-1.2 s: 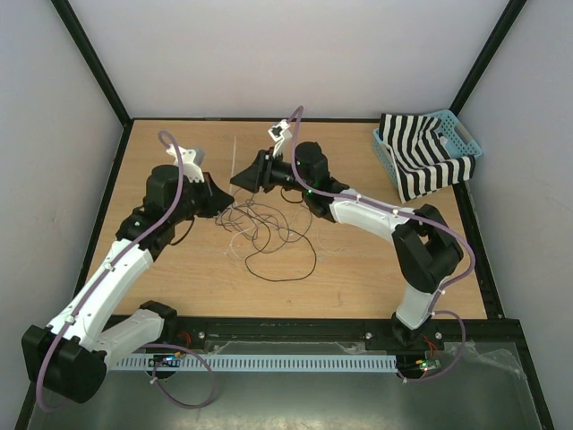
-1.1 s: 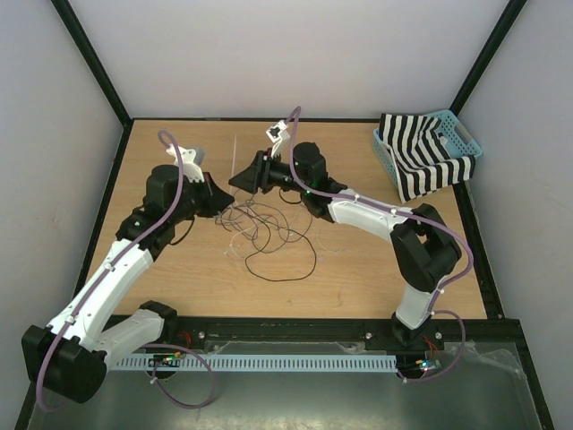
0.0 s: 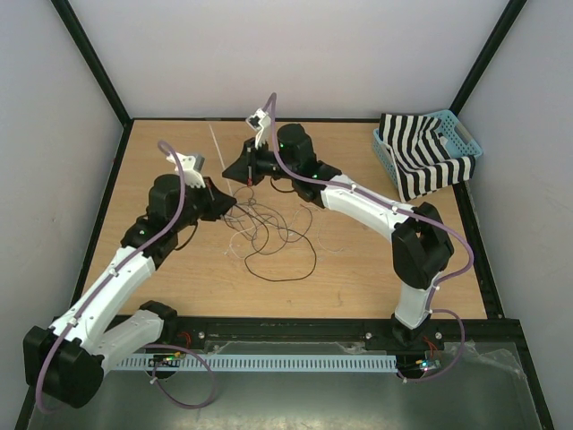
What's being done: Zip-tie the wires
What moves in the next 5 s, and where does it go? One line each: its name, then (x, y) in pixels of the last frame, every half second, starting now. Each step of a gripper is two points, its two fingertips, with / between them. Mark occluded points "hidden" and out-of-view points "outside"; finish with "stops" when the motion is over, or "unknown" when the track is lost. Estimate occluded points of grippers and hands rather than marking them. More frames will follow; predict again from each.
bundle of thin wires: (269, 232) (268, 232) (268, 232) (268, 231) (269, 230) (272, 231) (287, 219) (311, 197) (334, 176) (336, 183) (322, 205)
white zip tie: (222, 166) (226, 167) (230, 167) (233, 163) (237, 160) (244, 159) (263, 144) (289, 117) (315, 90) (310, 119) (285, 178)
robot's left gripper: (235, 200)/(236, 200) (233, 201)/(236, 202) (233, 191)/(239, 192) (242, 190)/(243, 191) (247, 194)/(247, 194) (257, 196)/(258, 197) (260, 201)/(261, 201) (284, 175)/(284, 175) (344, 113)/(345, 113) (304, 178)/(304, 178) (297, 202)/(298, 202)
robot's right gripper: (225, 171)/(225, 171) (231, 178)/(231, 178) (230, 178)/(230, 178) (233, 176)/(233, 176) (239, 168)/(239, 168) (246, 161)/(246, 161) (252, 157)/(257, 155) (345, 145)/(368, 140) (383, 162)/(406, 166) (380, 168)/(403, 172) (378, 173)/(404, 176)

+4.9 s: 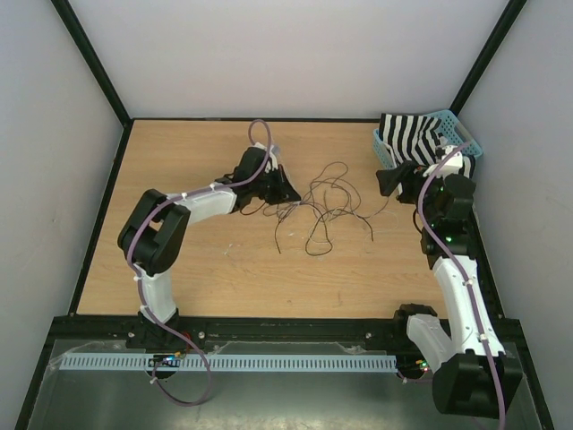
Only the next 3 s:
white zip tie: (286, 176) (281, 182) stops
robot's left gripper: (299, 198)/(299, 198) (280, 200)/(295, 197) (236, 171)/(264, 171) (172, 164)/(207, 162) (151, 197)/(183, 187) (152, 207)/(183, 201) (163, 209)/(193, 209)
robot's right gripper: (379, 171)/(404, 174) (378, 176)/(404, 179) (380, 191)/(406, 197) (376, 212)/(403, 215) stops

